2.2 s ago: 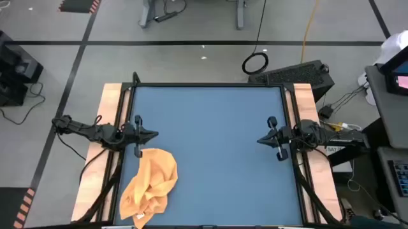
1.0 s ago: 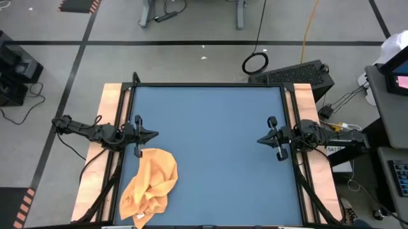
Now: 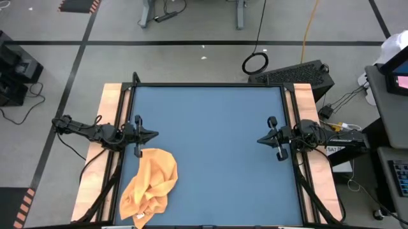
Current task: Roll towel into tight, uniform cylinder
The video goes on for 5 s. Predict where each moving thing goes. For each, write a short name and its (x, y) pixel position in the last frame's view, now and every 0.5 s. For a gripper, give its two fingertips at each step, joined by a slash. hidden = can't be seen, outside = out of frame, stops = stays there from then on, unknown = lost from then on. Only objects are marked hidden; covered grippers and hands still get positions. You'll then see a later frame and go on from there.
robot's left gripper: (159, 134)/(159, 134) (159, 134)/(159, 134) (159, 134)/(159, 134) (159, 134)/(159, 134) (159, 134)/(159, 134) (159, 134)/(159, 134) (159, 132)/(159, 132) (159, 131)/(159, 132) (158, 130)/(158, 131) (146, 121)/(146, 122) (156, 137)/(155, 141)
robot's right gripper: (257, 141)/(257, 141) (257, 142)/(257, 142) (257, 141)/(257, 141) (257, 142)/(257, 142) (257, 141)/(257, 141) (260, 135)/(260, 135) (263, 126)/(263, 126) (258, 122)/(258, 122) (249, 125)/(249, 125) (237, 130)/(237, 130) (225, 143)/(225, 143)

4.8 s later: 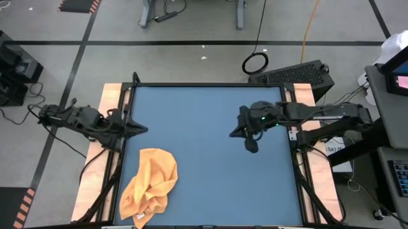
orange towel: (150, 186) (150, 186) (152, 185) (155, 184) (159, 183) (163, 183) (166, 183) (175, 181) (182, 178) (206, 170) (229, 156)
robot's left gripper: (150, 129)/(150, 131) (160, 151)/(159, 158) (163, 178)/(161, 188) (167, 185)/(166, 186) (177, 180)/(177, 181) (180, 182)/(180, 183) (182, 181)/(182, 182) (183, 175)/(183, 184) (175, 188)/(173, 198) (172, 171)/(171, 181) (193, 168)/(194, 180)
robot's right gripper: (229, 137)/(229, 137) (216, 152)/(216, 152) (204, 167)/(204, 167) (193, 181)/(193, 181) (188, 187)/(188, 182) (189, 181)/(190, 171) (191, 167)/(191, 167) (198, 153)/(198, 153) (202, 149)/(202, 149) (218, 142)/(218, 141) (228, 122)/(228, 121)

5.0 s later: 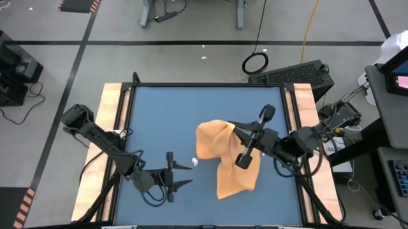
orange towel: (229, 156) (225, 158) (221, 159) (221, 160) (221, 158) (219, 159) (216, 161) (213, 163) (208, 163) (202, 160) (200, 159)
robot's left gripper: (193, 168)/(194, 180) (210, 168)/(211, 181) (214, 153)/(219, 163) (207, 154)/(207, 154) (210, 172)/(210, 177) (210, 162)/(211, 168) (213, 155)/(213, 157) (201, 156)/(201, 156) (184, 150)/(184, 150) (178, 140)/(178, 140) (178, 140)/(178, 140)
robot's right gripper: (228, 122)/(228, 121) (221, 119)/(221, 119) (219, 123)/(219, 123) (220, 132)/(221, 131) (218, 125)/(218, 125) (217, 122)/(217, 122) (217, 122)/(217, 122) (217, 134)/(217, 133) (225, 159)/(226, 157) (227, 175)/(228, 171) (224, 184)/(227, 177)

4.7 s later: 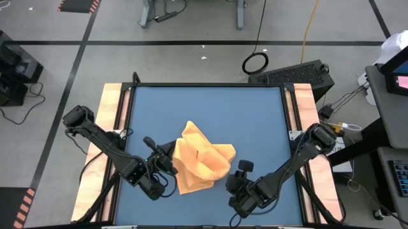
robot's left gripper: (178, 140)/(178, 140) (178, 140)/(178, 140) (178, 143)/(178, 143) (175, 135)/(175, 135) (173, 136)/(173, 136) (171, 135)/(171, 135) (196, 154)/(198, 161) (210, 151)/(214, 160) (210, 150)/(211, 151) (194, 153)/(194, 153) (187, 155)/(187, 155)
robot's right gripper: (228, 182)/(230, 176) (222, 178)/(226, 171) (225, 160)/(225, 159) (230, 129)/(230, 129) (222, 136)/(223, 135) (233, 165)/(234, 161) (227, 153)/(228, 150) (214, 151)/(214, 151) (213, 156)/(213, 156) (229, 165)/(231, 161) (226, 150)/(231, 144)

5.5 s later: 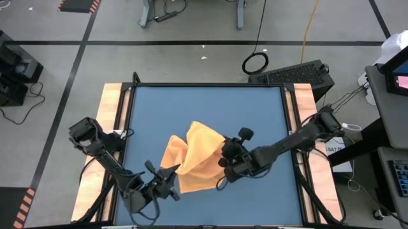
orange towel: (196, 158) (200, 157) (204, 156) (204, 157) (203, 157) (204, 158) (206, 159) (208, 160) (211, 161) stops
robot's left gripper: (181, 165)/(181, 165) (179, 166)/(181, 168) (180, 159)/(185, 167) (177, 161)/(179, 169) (170, 166)/(171, 174) (168, 170)/(168, 178) (170, 164)/(171, 171) (175, 164)/(175, 165) (188, 162)/(188, 162) (192, 166)/(192, 166) (192, 168)/(192, 168)
robot's right gripper: (223, 137)/(223, 136) (217, 131)/(217, 131) (239, 117)/(239, 117) (241, 113)/(241, 113) (235, 133)/(235, 133) (249, 121)/(249, 121) (255, 119)/(255, 119) (253, 138)/(255, 133) (263, 158)/(267, 151) (219, 185)/(220, 174) (191, 173)/(195, 162)

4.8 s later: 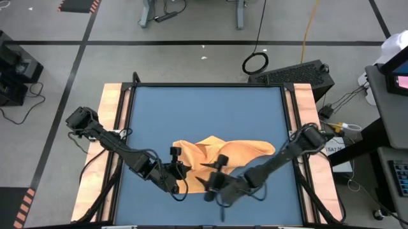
robot's left gripper: (192, 168)/(192, 168) (191, 169)/(191, 170) (173, 181)/(173, 189) (176, 187)/(176, 195) (182, 187)/(182, 194) (181, 181)/(181, 181) (179, 185)/(179, 186) stops
robot's right gripper: (195, 176)/(200, 164) (192, 166)/(193, 163) (192, 168)/(192, 168) (189, 169)/(189, 169) (188, 171)/(188, 171) (187, 169)/(187, 168) (189, 181)/(190, 177) (195, 192)/(194, 184) (190, 190)/(189, 185) (192, 185)/(189, 182) (190, 178)/(190, 177)

